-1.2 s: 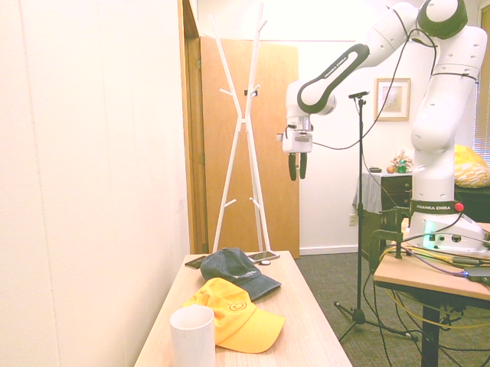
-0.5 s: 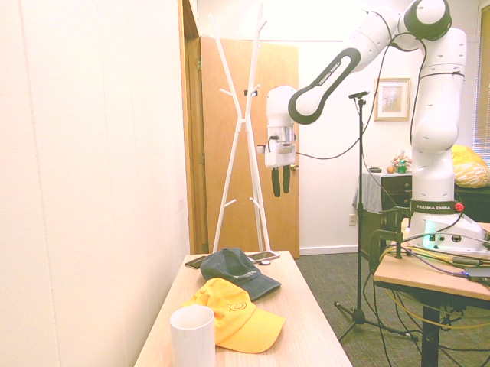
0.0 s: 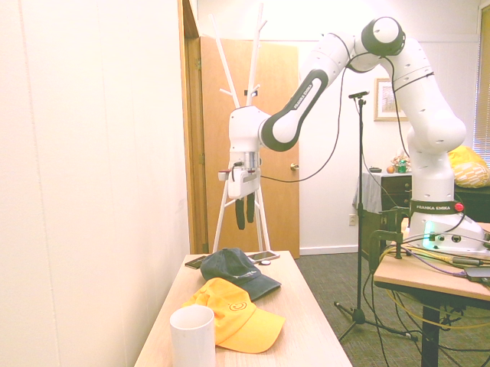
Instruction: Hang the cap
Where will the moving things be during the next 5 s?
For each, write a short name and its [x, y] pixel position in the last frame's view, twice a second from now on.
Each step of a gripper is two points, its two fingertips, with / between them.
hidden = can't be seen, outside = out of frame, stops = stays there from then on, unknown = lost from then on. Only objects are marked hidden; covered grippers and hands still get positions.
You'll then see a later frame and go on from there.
dark blue baseball cap: [237, 274] [237, 274] [237, 274] [237, 273] [234, 269] [223, 247] [234, 198] [248, 143] [252, 99] [250, 83] [248, 94]
robot gripper: [241, 229]/[250, 222] [230, 249]/[239, 241] [226, 256]/[233, 250] [226, 255]/[230, 252] [225, 249]/[228, 247] [223, 219]/[226, 216] [234, 171]/[237, 169] [247, 120]/[249, 119] [250, 77]/[252, 76] [250, 61]/[252, 59] [246, 72]/[250, 68]

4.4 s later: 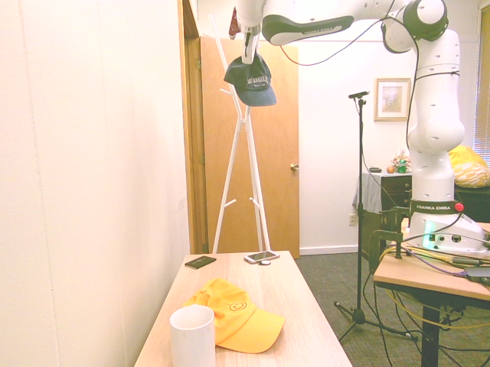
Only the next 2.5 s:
dark blue baseball cap: [250, 80] [248, 91] [246, 103] [247, 111] [250, 116] [253, 118]
robot gripper: [250, 59]/[252, 57] [247, 70]/[250, 66] [243, 81]/[248, 75] [242, 89]/[248, 81] [244, 91]/[251, 82] [243, 93]/[250, 83]

